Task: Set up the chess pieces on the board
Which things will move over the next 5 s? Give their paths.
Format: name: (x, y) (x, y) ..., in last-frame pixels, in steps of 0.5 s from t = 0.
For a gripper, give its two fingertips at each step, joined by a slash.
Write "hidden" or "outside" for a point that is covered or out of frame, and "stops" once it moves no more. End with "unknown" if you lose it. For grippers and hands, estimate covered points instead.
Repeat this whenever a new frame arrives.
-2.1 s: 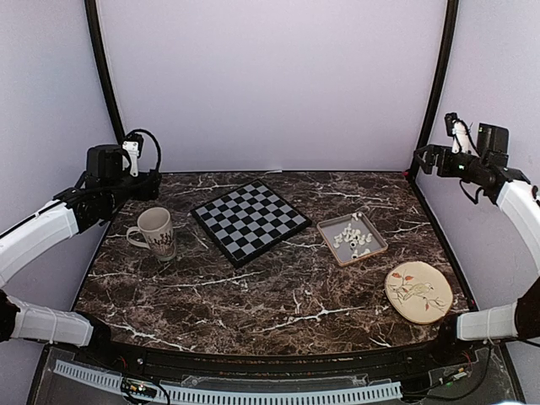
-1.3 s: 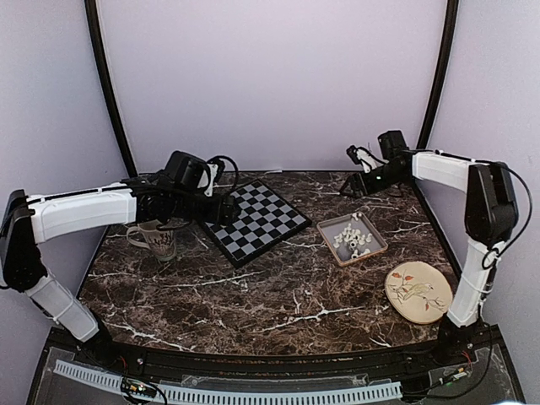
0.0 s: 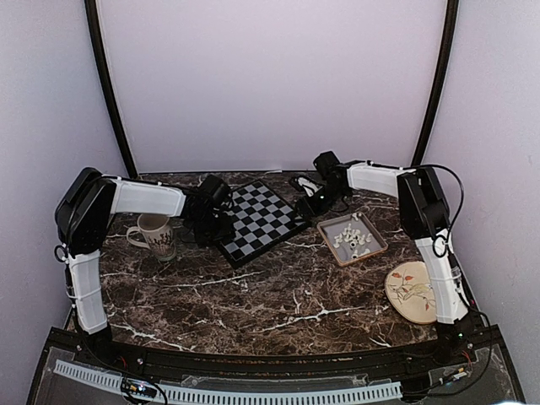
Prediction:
black and grey chessboard: (250, 219) (255, 230) (244, 242) (242, 243) (242, 243) (243, 244) (252, 250) (270, 266) (275, 272) stops
robot's left gripper: (213, 243)/(233, 237) (213, 243)/(226, 241) (229, 274)/(239, 274) (215, 259)/(238, 261) (208, 215)/(230, 216) (207, 214)/(227, 215) (219, 219)/(236, 221) (224, 253)/(243, 254) (206, 247)/(238, 253) (221, 178)/(251, 191) (225, 180)/(255, 194)
robot's right gripper: (292, 222)/(303, 218) (302, 245)/(310, 241) (285, 286)/(291, 280) (293, 279)/(297, 271) (339, 237)/(345, 222) (343, 238)/(349, 220) (345, 235)/(352, 216) (345, 236)/(352, 217) (345, 229)/(359, 206) (360, 203)/(382, 178) (359, 217)/(375, 200)

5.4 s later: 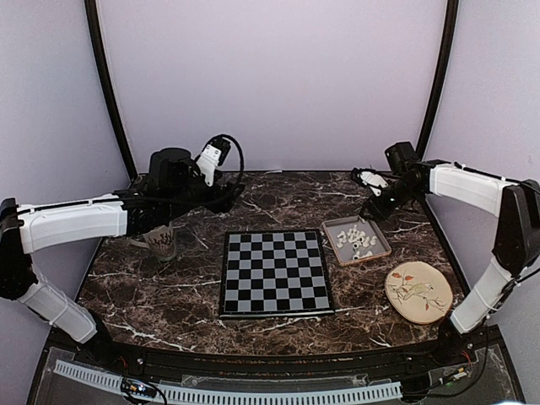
white chess piece: (373, 240) (373, 240) (373, 240) (373, 240) (373, 240) (372, 239) (374, 229) (333, 256) (315, 296) (311, 303) (310, 301)
robot's left gripper: (222, 174)/(244, 187) (235, 184)/(249, 194) (237, 192)/(251, 201) (238, 191)/(253, 201) (239, 196)/(253, 206) (240, 197)/(254, 207) (242, 200)/(256, 210) (240, 198)/(254, 207) (234, 195)/(249, 204) stops
robot's right gripper: (361, 215)/(370, 206) (364, 227)/(371, 220) (369, 236)/(376, 228) (372, 238)/(378, 232) (372, 240)/(377, 236) (373, 237)/(373, 236) (376, 225)/(376, 224) (332, 251)/(333, 250) (313, 295)/(313, 294) (309, 302)/(309, 301) (307, 301)/(307, 298)

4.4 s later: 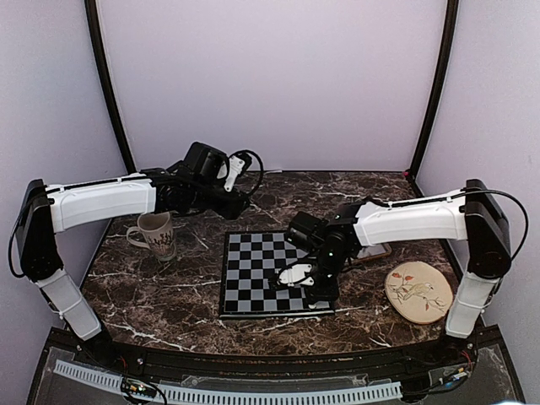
white chess piece: hidden hidden hidden (365, 242) (365, 242) (365, 242) (365, 242) (365, 242) (365, 242) (364, 241) (357, 231)
robot's left gripper: (234, 195)/(249, 204) (234, 195)/(249, 204) (234, 196)/(249, 205) (232, 198)/(247, 206) (237, 220)/(248, 227) (230, 231)/(241, 236) (231, 232)/(242, 237) (231, 232)/(243, 238) (232, 232)/(243, 237) (231, 232)/(243, 237) (234, 224)/(246, 230)
robot's right gripper: (310, 302)/(310, 301) (307, 301)/(307, 299) (306, 303)/(306, 296) (313, 284)/(313, 274) (361, 235)/(366, 229) (370, 243)/(376, 237) (365, 238)/(370, 233) (364, 238)/(367, 236) (365, 239)/(367, 238) (366, 241)/(367, 239) (369, 231)/(370, 230)

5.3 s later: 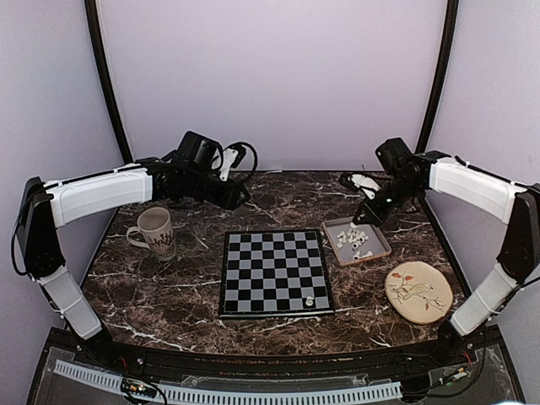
white chess piece: (353, 224) (317, 257) (300, 277) (298, 288) (295, 299) stops
robot's left gripper: (235, 193)/(248, 197) (228, 187)/(242, 192) (220, 181)/(234, 186) (219, 180)/(233, 184) (219, 180)/(233, 184) (219, 180)/(233, 184) (219, 181)/(233, 185) (215, 181)/(241, 189) (221, 188)/(248, 196) (247, 195)/(268, 203) (271, 204)/(284, 209)
robot's right gripper: (354, 222)/(355, 220) (311, 243)/(311, 241) (294, 289)/(294, 286) (296, 299)/(295, 297) (293, 302)/(293, 299) (295, 303)/(295, 298) (295, 304)/(295, 297) (297, 305)/(296, 295) (328, 235)/(331, 225) (361, 218)/(367, 214) (356, 224)/(362, 220)

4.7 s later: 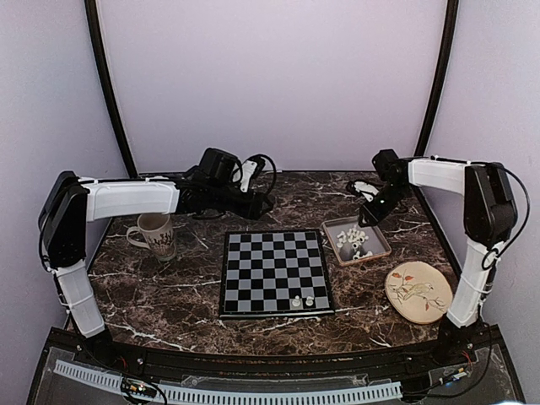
white chess pawn: (354, 229) (354, 229) (354, 229) (357, 225) (361, 218) hidden hidden hidden hidden hidden hidden
robot's left gripper: (258, 202)/(272, 207) (272, 208)/(285, 213) (273, 212)/(285, 217) (274, 214)/(286, 219) (268, 221)/(281, 226) (247, 210)/(262, 212) stops
robot's right gripper: (360, 225)/(365, 221) (355, 220)/(359, 217) (352, 227)/(356, 224) (353, 227)/(355, 226) (353, 208)/(355, 207) (324, 265)/(324, 263) (322, 286)/(322, 283) (323, 291)/(322, 288) (319, 290)/(318, 287) stops

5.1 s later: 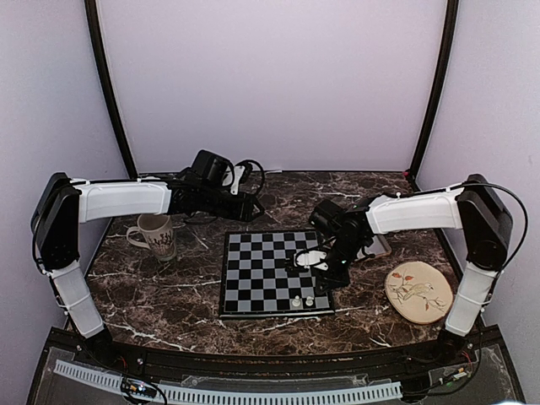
robot's left gripper: (249, 210)/(264, 212) (249, 210)/(264, 213) (254, 197)/(268, 202) (258, 206)/(270, 214) (273, 225)/(284, 237) (271, 227)/(283, 239) (270, 227)/(281, 239) (249, 210)/(263, 218) (235, 190)/(249, 195) stops
robot's right gripper: (318, 293)/(318, 288) (318, 291)/(317, 281) (342, 236)/(345, 227) (350, 237)/(353, 231) (346, 238)/(350, 234) (342, 239)/(345, 236) (345, 232)/(346, 231) (334, 226)/(335, 224) (308, 281)/(307, 278) (308, 292)/(308, 289) (307, 293)/(306, 288)

